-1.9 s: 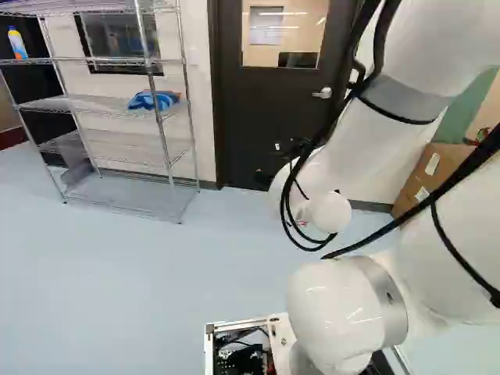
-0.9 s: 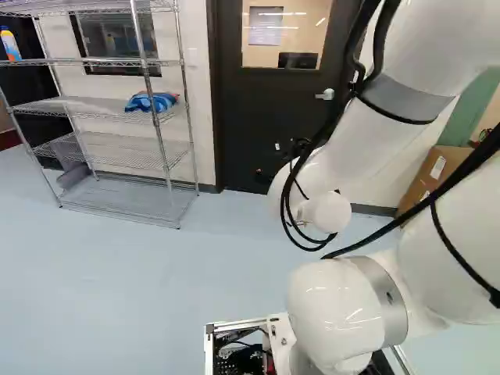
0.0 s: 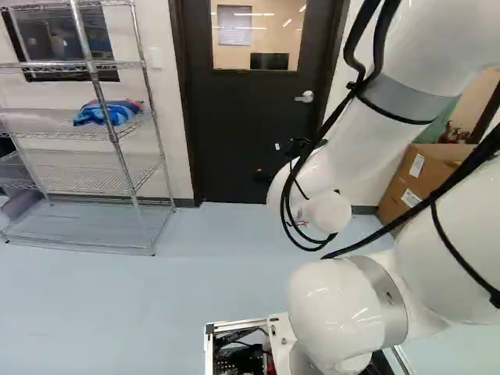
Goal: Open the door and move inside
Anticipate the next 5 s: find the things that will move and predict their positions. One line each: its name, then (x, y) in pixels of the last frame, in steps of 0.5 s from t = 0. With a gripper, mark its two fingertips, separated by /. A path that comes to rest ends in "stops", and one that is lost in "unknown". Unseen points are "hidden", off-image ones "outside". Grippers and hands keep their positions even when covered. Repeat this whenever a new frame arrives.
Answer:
black door with window: (255, 95) (234, 99) (217, 103) (207, 107) (203, 111) (200, 115) (198, 117) stops
robot's right gripper: (259, 170)/(292, 168) (259, 170)/(292, 168) (259, 170)/(292, 168) (259, 170)/(292, 168) (259, 170)/(292, 168) (259, 170)/(292, 168) (259, 170)/(292, 168) (259, 168)/(292, 166) (260, 160)/(292, 160) (264, 148)/(296, 148) (268, 136)/(299, 135)

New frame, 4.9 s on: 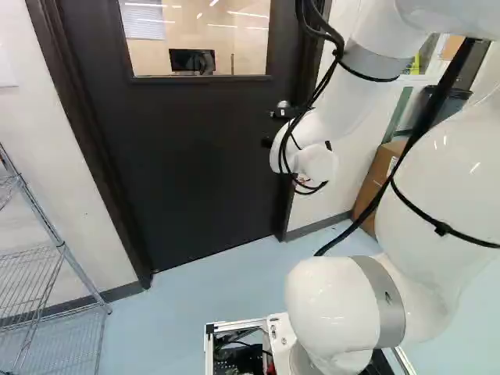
robot's right gripper: (267, 138)/(298, 138) (268, 127)/(299, 126) (264, 118)/(294, 114) (258, 109)/(286, 102) (254, 102)/(282, 95) (254, 102)/(281, 94) (253, 108)/(280, 101) (252, 116)/(278, 109) (250, 124)/(276, 117) (250, 131)/(275, 125) (249, 139)/(274, 132)

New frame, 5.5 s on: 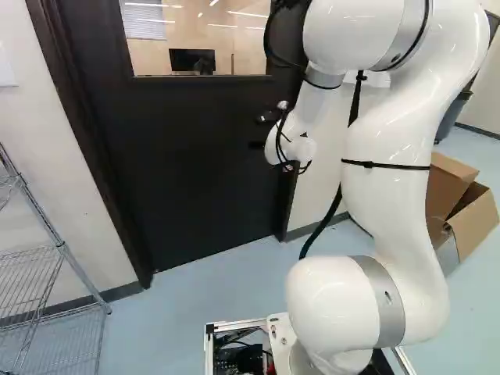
robot's right gripper: (249, 141)/(274, 135) (250, 135)/(275, 128) (251, 129)/(276, 122) (251, 121)/(277, 114) (251, 112)/(277, 105) (250, 108)/(276, 101) (250, 111)/(276, 103) (250, 118)/(276, 111) (251, 126)/(276, 119) (251, 133)/(275, 126) (250, 139)/(274, 133)

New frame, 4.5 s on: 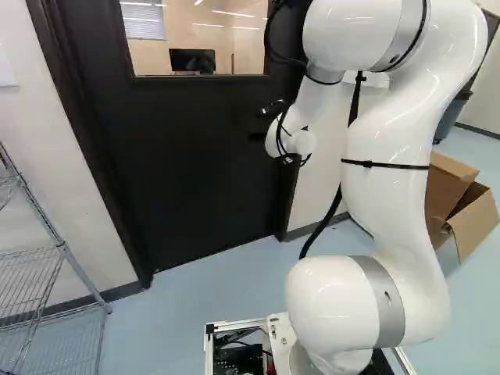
black door with window: (194, 119) (192, 118) (192, 118) (192, 118) (190, 117) (187, 116) (184, 115) (182, 115) stops
robot's right gripper: (251, 133)/(275, 126) (250, 139)/(274, 133) (250, 138)/(274, 132) (249, 136)/(272, 130) (245, 135)/(267, 128) (242, 132)/(263, 125) (238, 130)/(258, 122) (235, 129)/(254, 120) (235, 129)/(255, 121) (237, 131)/(258, 123) (240, 132)/(262, 126)

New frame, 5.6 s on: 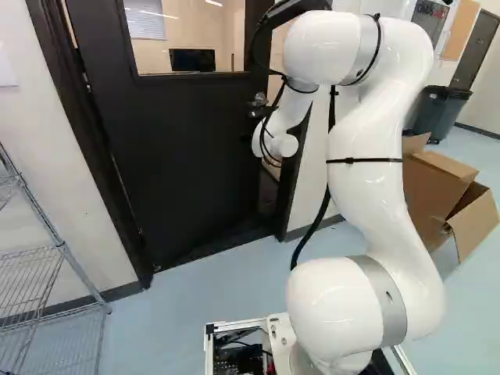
black door with window: (180, 114) (180, 114) (180, 114) (180, 114) (180, 114) (180, 114) (180, 114) (180, 114) (179, 119) (179, 125) (172, 131)
robot's right gripper: (243, 134)/(266, 130) (245, 137)/(270, 134) (248, 140)/(275, 139) (252, 145)/(280, 145) (254, 150)/(283, 150) (256, 156)/(287, 155) stops

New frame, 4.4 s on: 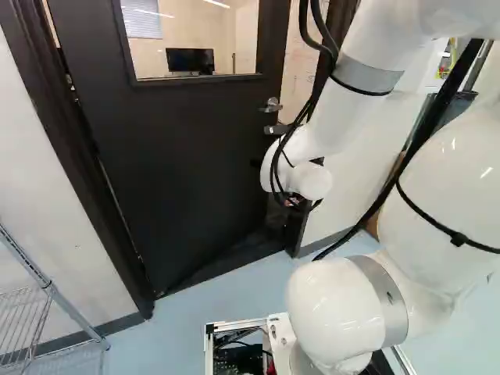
black door with window: (180, 123) (173, 130) (168, 136) (172, 139) (172, 139) (172, 139) (172, 139) (172, 139) (171, 139) (169, 138) (164, 137)
robot's right gripper: (256, 158)/(288, 157) (256, 158)/(288, 157) (256, 158)/(288, 157) (256, 158)/(288, 157) (256, 158)/(287, 157) (253, 157)/(284, 157) (249, 155)/(280, 156) (245, 152)/(275, 154) (241, 146)/(271, 150) (235, 145)/(266, 150) (226, 146)/(257, 149)

